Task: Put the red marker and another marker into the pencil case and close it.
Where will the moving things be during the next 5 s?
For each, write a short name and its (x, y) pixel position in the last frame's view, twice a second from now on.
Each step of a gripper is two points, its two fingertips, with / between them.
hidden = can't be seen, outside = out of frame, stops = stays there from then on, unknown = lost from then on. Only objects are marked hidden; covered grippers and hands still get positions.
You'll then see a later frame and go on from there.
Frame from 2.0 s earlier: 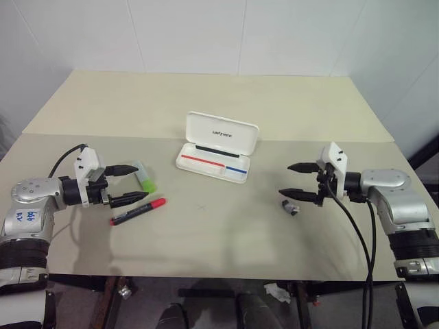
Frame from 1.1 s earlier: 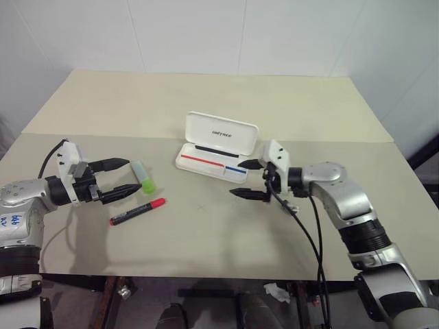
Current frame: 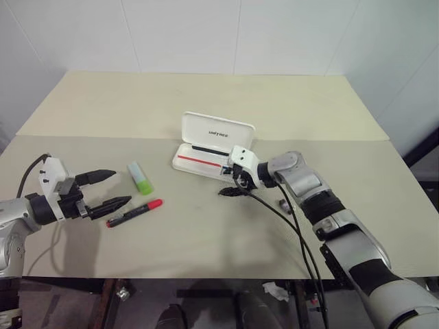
white pencil case: (213, 147) (212, 148) (215, 133) (217, 171) (208, 189) (217, 188) (218, 190) stops
black marker with red cap: (134, 213) (132, 215) (131, 215) (133, 214) (136, 213) (139, 211) (139, 211) (139, 211) (139, 211) (139, 210) (140, 203)
green highlighter: (140, 178) (138, 179) (136, 180) (138, 179) (142, 178) (145, 176) (145, 176) (145, 176) (145, 176) (146, 176) (149, 175)
small grey eraser: (287, 207) (285, 207) (285, 208) (285, 208) hidden hidden hidden hidden (293, 209) stops
left gripper: (117, 172)/(132, 197) (117, 172)/(132, 197) (118, 169)/(134, 194) (123, 170)/(137, 195) (124, 171)/(139, 195) (124, 172)/(139, 196) (126, 171)/(140, 196) (126, 171)/(142, 195) (124, 193)/(136, 217) (131, 198)/(140, 217) (136, 200)/(140, 208)
right gripper: (222, 171)/(218, 193) (222, 175)/(219, 181) (227, 168)/(224, 174) (234, 201)/(231, 208) (230, 218)/(227, 225) (236, 218)/(233, 225) (232, 208)/(233, 238) (240, 185)/(240, 220) (257, 184)/(254, 217) (260, 191)/(259, 224) (263, 186)/(260, 219)

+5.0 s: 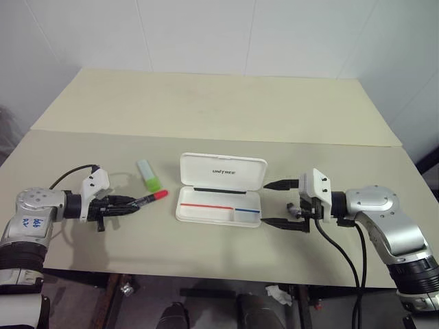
black marker with red cap: (140, 203) (140, 181) (196, 164) (212, 177) (228, 191) (229, 197) stops
left gripper: (136, 200)/(140, 208) (136, 180)/(140, 188) (193, 160)/(193, 170) (209, 172)/(209, 182) (224, 184)/(224, 193) (226, 191)/(225, 201) (228, 186)/(226, 209) (224, 154)/(231, 183) (188, 131)/(209, 151) (154, 151)/(183, 156) (140, 159)/(172, 157)
right gripper: (263, 186)/(260, 219) (273, 182)/(268, 214) (289, 170)/(283, 202) (297, 171)/(289, 203) (305, 172)/(295, 203) (306, 172)/(295, 202) stops

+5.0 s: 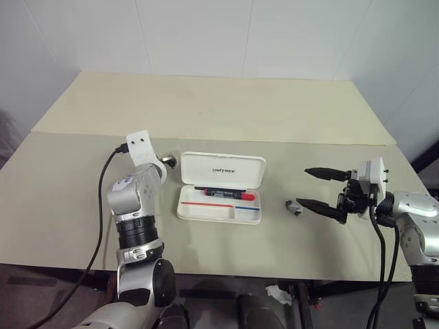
green highlighter: hidden (152, 175) (152, 174) hidden (184, 137) (214, 180) (212, 210) stops
left gripper: (140, 159)/(172, 157) (141, 172)/(161, 169) (144, 172)/(157, 169) (149, 159)/(161, 158) (182, 131)/(194, 138) (221, 170)/(226, 186) (219, 202)/(219, 217) (218, 202)/(218, 216) (221, 197)/(219, 223) (224, 191)/(226, 218) (226, 182)/(232, 209)
right gripper: (304, 170)/(296, 199) (304, 170)/(295, 199) (304, 170)/(295, 199) (305, 169)/(294, 198) (305, 169)/(295, 198) (306, 170)/(296, 200) (313, 176)/(304, 208) (313, 180)/(304, 210) (313, 178)/(303, 209) (301, 181)/(289, 210) (288, 182)/(276, 210)

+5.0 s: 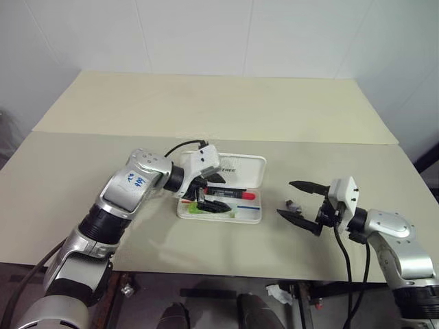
small grey eraser: (294, 208) (292, 208) (290, 208) (282, 204) (265, 199) (235, 214) (242, 204) (236, 205) (239, 204) (245, 208) (244, 213)
left gripper: (226, 182)/(232, 209) (199, 175)/(203, 206) (173, 169)/(175, 203) (155, 168)/(156, 203) (141, 171)/(143, 206) (139, 175)/(143, 210) (141, 174)/(145, 209) (142, 173)/(146, 208) (143, 173)/(147, 208) (142, 172)/(147, 207) (144, 159)/(151, 193)
right gripper: (288, 182)/(276, 210) (289, 191)/(279, 210) (289, 201)/(282, 210) (282, 201)/(276, 207) (263, 195)/(261, 204) (235, 208)/(231, 218) (241, 199)/(238, 208) (235, 200)/(232, 209) (238, 199)/(235, 208) (244, 200)/(242, 214) (246, 193)/(245, 220)

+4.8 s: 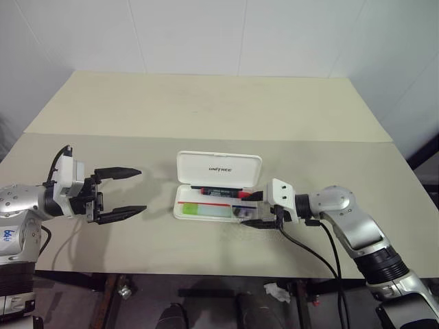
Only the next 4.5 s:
white pencil case: (218, 186) (218, 186) (219, 187) (219, 188) (219, 193) (219, 202) stops
left gripper: (142, 172)/(147, 207) (148, 140)/(158, 171) (158, 123)/(166, 138) (182, 137)/(186, 142) (196, 160)/(200, 163) (206, 178)/(207, 182) (208, 190)/(209, 194) (194, 183)/(196, 195) (177, 172)/(179, 193) (159, 160)/(162, 192)
right gripper: (241, 199)/(240, 222) (254, 185)/(253, 216) (272, 176)/(268, 209) (287, 175)/(280, 206) (293, 175)/(285, 206) (297, 172)/(289, 202) (298, 171)/(290, 201) (298, 169)/(291, 199) (298, 167)/(291, 196) (298, 164)/(292, 194)

